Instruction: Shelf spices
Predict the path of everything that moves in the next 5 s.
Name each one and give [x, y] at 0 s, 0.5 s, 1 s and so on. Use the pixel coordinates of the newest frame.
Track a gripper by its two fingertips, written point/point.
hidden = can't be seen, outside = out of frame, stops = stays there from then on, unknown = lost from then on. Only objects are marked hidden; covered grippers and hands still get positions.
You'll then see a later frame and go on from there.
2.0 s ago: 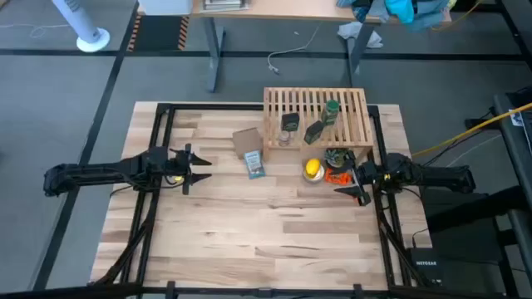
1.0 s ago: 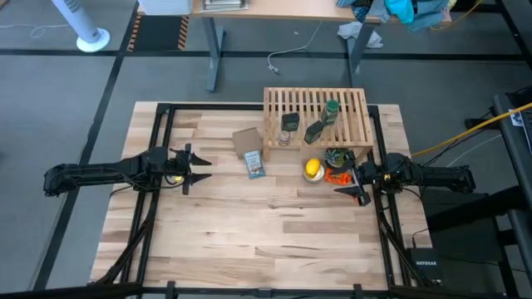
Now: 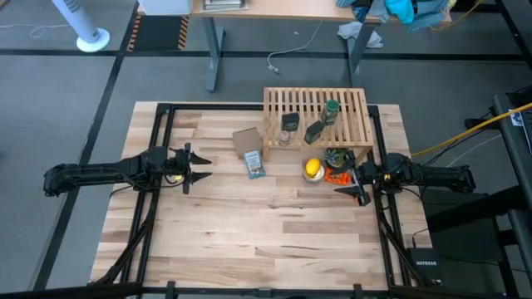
robot's left gripper: [213, 164]/[213, 174] [211, 151]/[212, 158] [209, 145]/[210, 153] [215, 166]/[213, 176] [239, 163]/[240, 175] [256, 145]/[259, 156] [257, 135]/[262, 145] [273, 140]/[276, 150] [275, 132]/[280, 142] [278, 135]/[282, 146] [277, 130]/[283, 145]

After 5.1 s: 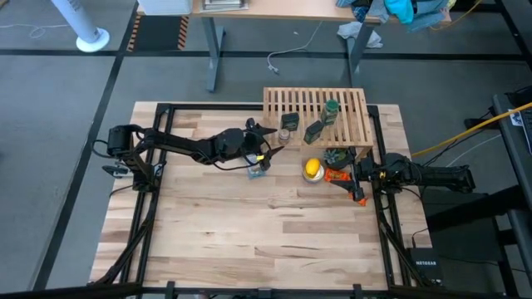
small clear jar of pink spice: [284, 137] [284, 137] [284, 137] [284, 138] [278, 145] [248, 172] [219, 199] [225, 214] [241, 215] [244, 204] [248, 192]
robot's left gripper: [277, 130]/[284, 146] [280, 131]/[287, 147] [283, 130]/[289, 146] [285, 134]/[289, 144] [283, 139]/[287, 148] [256, 161]/[260, 171] [219, 194]/[224, 203] [230, 213]/[232, 222] [246, 211]/[247, 221] [254, 195]/[253, 204] [253, 189]/[252, 197]

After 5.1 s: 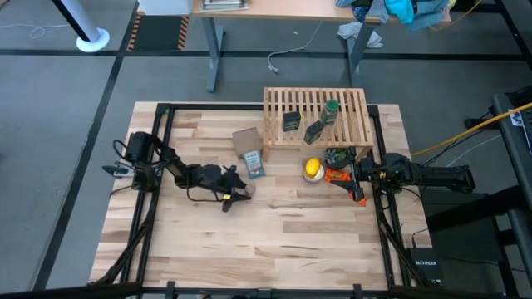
robot's left gripper: [252, 191]/[251, 199] [253, 187]/[254, 199] [257, 188]/[257, 200] [261, 182]/[261, 196] [267, 180]/[266, 193] [277, 176]/[277, 190] [277, 176]/[277, 190] [277, 177]/[277, 191] [277, 177]/[277, 191] [277, 177]/[277, 191] [276, 182]/[276, 196]
robot's right gripper: [330, 181]/[328, 166] [331, 181]/[328, 166] [331, 181]/[328, 166] [330, 180]/[328, 165] [332, 177]/[330, 162] [342, 147]/[348, 133] [348, 137]/[357, 122] [351, 123]/[362, 109] [351, 130]/[361, 116] [349, 121]/[358, 107] [339, 114]/[344, 101]

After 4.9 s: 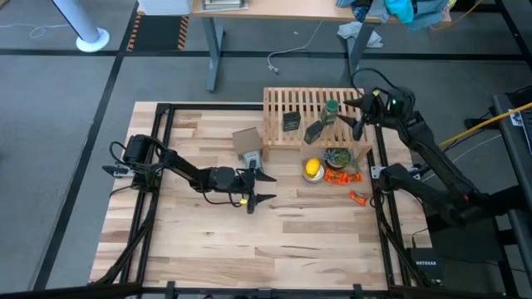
green-lidded spice bottle: [330, 113] [330, 113] [330, 113] [330, 113] [329, 110] [328, 109] [348, 105] [362, 139] [362, 142] [362, 139] [364, 131]
robot's left gripper: [277, 181]/[277, 195] [276, 183]/[276, 197] [276, 183]/[276, 197] [276, 181]/[276, 195] [276, 179]/[276, 194] [276, 179]/[276, 193] [277, 170]/[277, 185] [262, 165]/[262, 181] [244, 154]/[246, 169] [229, 142]/[233, 157] [225, 139]/[230, 154]
robot's right gripper: [338, 115]/[344, 102] [339, 115]/[342, 103] [339, 115]/[342, 103] [337, 116]/[339, 104] [324, 118]/[326, 106] [325, 115]/[327, 105] [343, 112]/[347, 100] [356, 149]/[356, 137] [356, 154]/[356, 143] [356, 147]/[356, 136] [359, 140]/[359, 129]

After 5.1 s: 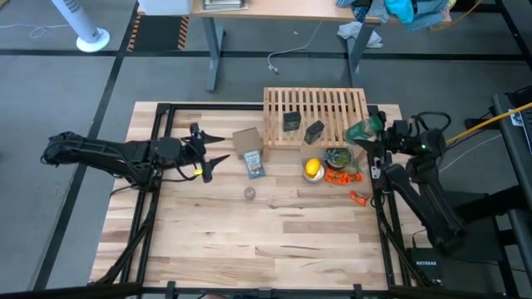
green-lidded spice bottle: [364, 130] [342, 139] [319, 160] [300, 178] [286, 187] [275, 193] [269, 196] [267, 195] [265, 194] stops
robot's left gripper: [225, 138]/[230, 153] [225, 137]/[230, 152] [223, 142]/[228, 156] [223, 148]/[228, 162] [225, 154]/[229, 168] [226, 159]/[229, 174] [227, 163]/[229, 178] stops
robot's right gripper: [357, 138]/[356, 127] [334, 149]/[331, 137] [313, 170]/[312, 158] [294, 189]/[294, 177] [281, 194]/[282, 183] [272, 200]/[272, 190] [265, 203]/[266, 191] [267, 200]/[269, 188] [267, 200]/[268, 188] [258, 195]/[261, 183] [259, 196]/[261, 184]

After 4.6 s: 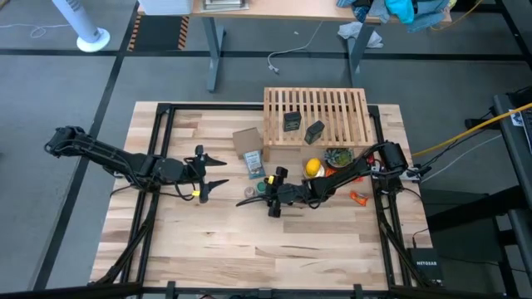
robot's right gripper: [258, 196]/[261, 184] [259, 196]/[261, 184] [259, 196]/[261, 185] [259, 195]/[261, 183] [258, 197]/[260, 185] [257, 199]/[259, 187] [257, 207]/[259, 187] [258, 199]/[260, 181] [261, 191]/[264, 172] [273, 178]/[277, 158] [287, 183]/[290, 161]

